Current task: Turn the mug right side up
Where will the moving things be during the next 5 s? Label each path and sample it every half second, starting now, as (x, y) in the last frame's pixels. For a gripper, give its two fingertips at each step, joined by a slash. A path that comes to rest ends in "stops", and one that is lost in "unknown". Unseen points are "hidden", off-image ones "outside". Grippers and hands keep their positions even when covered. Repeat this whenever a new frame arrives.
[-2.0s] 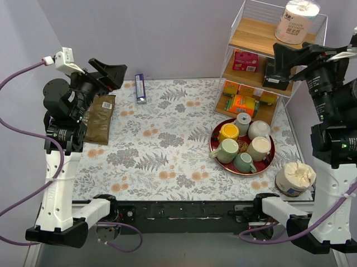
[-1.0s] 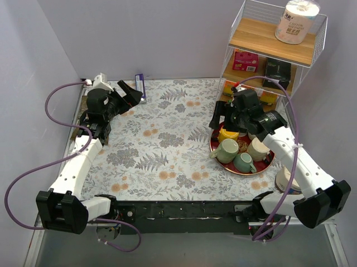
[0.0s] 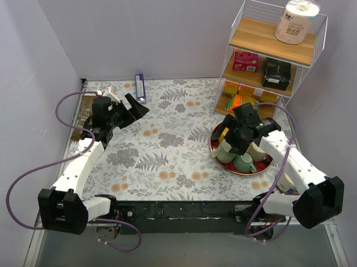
light green mug: (227, 151) (227, 151) (227, 151) (227, 151) (227, 151) (228, 152) (228, 152) (218, 135) (198, 98) (196, 78) (198, 74)
robot's left gripper: (135, 118)/(149, 110) (187, 138)/(201, 145) (209, 146)/(219, 158) (214, 148)/(221, 158) (218, 150)/(222, 157) (218, 152)/(219, 155) (218, 153)/(219, 155) (212, 147)/(214, 149) (181, 99)/(183, 98) (192, 84)/(193, 83) (194, 88)/(195, 87)
robot's right gripper: (213, 139)/(229, 150) (224, 124)/(240, 135) (230, 128)/(246, 138) (229, 130)/(245, 139) (232, 129)/(249, 138) (233, 129)/(249, 139) (233, 129)/(249, 138) (227, 118)/(241, 128) (213, 95)/(223, 96) (191, 97)/(199, 97) (191, 94)/(194, 94)

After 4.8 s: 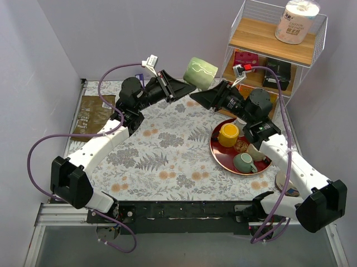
light green mug: (200, 74) (195, 73) (194, 77) (191, 80) (190, 91) (191, 102) (192, 106) stops
robot's left gripper: (194, 87)/(195, 86) (192, 89)/(192, 88) (191, 93)/(193, 90) (177, 103)/(188, 98) (148, 115)/(166, 108) (144, 119)/(163, 112) (144, 120)/(163, 113) (144, 120)/(163, 113) (152, 122)/(170, 117) (185, 126)/(200, 129) (208, 129)/(220, 138)
robot's right gripper: (191, 94)/(196, 94) (190, 93)/(190, 93) (190, 95)/(190, 96) (190, 98)/(191, 99) (185, 103)/(186, 103) (193, 117)/(195, 117) (194, 118)/(196, 118) (189, 117)/(199, 117) (191, 105)/(206, 105) (221, 105)/(237, 107) (234, 104)/(251, 108)

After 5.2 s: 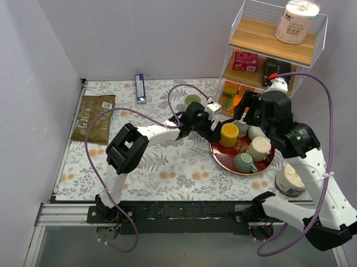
yellow mug: (228, 135) (229, 135) (229, 136) (229, 137) (230, 137) (229, 137) (228, 136) (226, 133) (203, 88) (192, 73) (190, 73)
robot's left gripper: (210, 128)/(221, 139) (216, 132)/(224, 142) (219, 138)/(223, 144) (219, 140)/(222, 145) (220, 138)/(223, 142) (220, 138)/(223, 141) (220, 138)/(222, 141) (218, 136)/(220, 137) (190, 89)/(191, 88) (185, 85)/(186, 84) (184, 86)/(185, 84)
robot's right gripper: (235, 108)/(253, 112) (234, 113)/(251, 117) (234, 116)/(251, 120) (233, 117)/(250, 121) (233, 117)/(249, 121) (234, 117)/(250, 121) (234, 117)/(250, 121) (231, 113)/(246, 117) (207, 101)/(220, 103) (192, 94)/(197, 98) (189, 89)/(192, 91)

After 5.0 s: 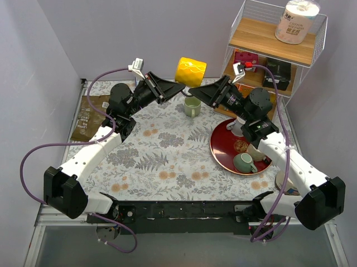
yellow mug: (190, 73) (189, 72) (183, 75) (180, 79) (172, 87) (170, 105) (173, 109) stops
robot's left gripper: (184, 86)/(185, 84) (184, 85)/(184, 84) (181, 89)/(181, 88) (175, 98)/(182, 94) (136, 99)/(153, 91) (129, 106)/(147, 98) (129, 110)/(148, 100) (130, 111)/(149, 101) (131, 111)/(150, 102) (142, 113)/(160, 106) (151, 114)/(168, 109)
robot's right gripper: (189, 89)/(192, 91) (185, 89)/(186, 91) (182, 92)/(182, 92) (179, 94)/(179, 95) (168, 102)/(170, 102) (173, 115)/(174, 115) (176, 118)/(178, 118) (177, 122)/(179, 121) (172, 117)/(183, 114) (204, 115)/(221, 113) (239, 145)/(255, 146)

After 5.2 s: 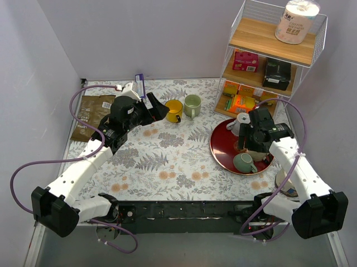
teal mug: (244, 163) (244, 163) (242, 161) (238, 159) (238, 156) (238, 154) (223, 126) (205, 93) (189, 76) (184, 77) (182, 78)
robot's left gripper: (152, 114)/(169, 108) (152, 115)/(169, 110) (152, 115)/(169, 110) (152, 117)/(169, 112) (152, 117)/(169, 112) (152, 117)/(169, 112) (154, 118)/(170, 113) (175, 114)/(185, 112) (186, 97)/(185, 98) stops
robot's right gripper: (240, 148)/(257, 150) (242, 160)/(257, 165) (238, 160)/(251, 164) (238, 159)/(251, 163) (240, 160)/(246, 162) (240, 161)/(240, 161) (230, 144)/(230, 144) (207, 104)/(207, 104) (189, 90)/(189, 90) (184, 92)/(184, 92) (184, 93)/(184, 93)

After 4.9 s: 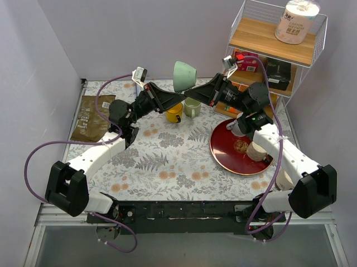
teal mug: (185, 77) (170, 83) (151, 101) (153, 111) (155, 118) stops
robot's left gripper: (186, 95)/(185, 95) (172, 99)/(173, 99) (150, 121)/(152, 121) (151, 132)/(153, 132) (154, 132)/(156, 131) (155, 129)/(161, 127) (150, 120)/(167, 115) (144, 111)/(163, 105) (144, 116)/(162, 110) stops
robot's right gripper: (184, 92)/(184, 92) (181, 107)/(185, 110) (188, 121)/(198, 125) (196, 124)/(207, 128) (202, 124)/(215, 128) (209, 126)/(222, 130) (222, 124)/(240, 128) (228, 120)/(241, 130) (230, 120)/(237, 129) (229, 122)/(234, 129) (230, 124)/(233, 129)

